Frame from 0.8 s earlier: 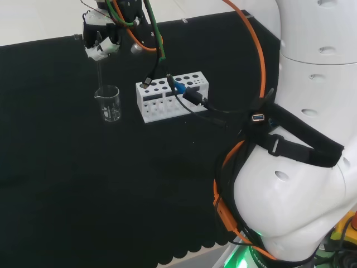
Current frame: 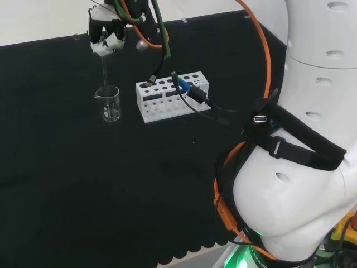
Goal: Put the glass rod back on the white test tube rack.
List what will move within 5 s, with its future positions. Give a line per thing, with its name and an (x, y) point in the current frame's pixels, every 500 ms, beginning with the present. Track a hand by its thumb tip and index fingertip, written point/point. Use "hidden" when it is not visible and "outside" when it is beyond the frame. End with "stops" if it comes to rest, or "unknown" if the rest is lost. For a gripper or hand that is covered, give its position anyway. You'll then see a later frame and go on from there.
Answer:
clear glass rod: (104, 61) (108, 53) (113, 45) (126, 38) (137, 35) (143, 38) (146, 44) (144, 49) stops
five-fingered robot hand: (102, 52)/(96, 50) (106, 39)/(101, 37) (110, 26)/(105, 23) (124, 20)/(118, 17) (135, 18)/(130, 15) (141, 21)/(136, 18) (143, 26)/(138, 23) (142, 31)/(137, 28) stops

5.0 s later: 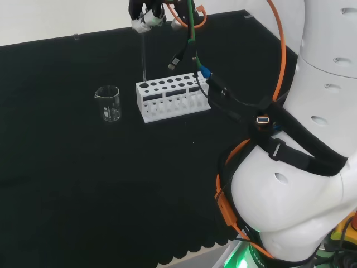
clear glass rod: (143, 49) (142, 55) (143, 61) (144, 68) (144, 70) (144, 71) (144, 69) (144, 68) (146, 65) (145, 71) (144, 78)
five-fingered robot hand: (141, 30)/(135, 27) (139, 38)/(134, 35) (140, 44)/(135, 41) (141, 52)/(135, 48) (141, 53)/(136, 50) (142, 54)/(137, 51) (144, 53)/(136, 47) (146, 51)/(137, 42) (150, 50)/(138, 40) stops

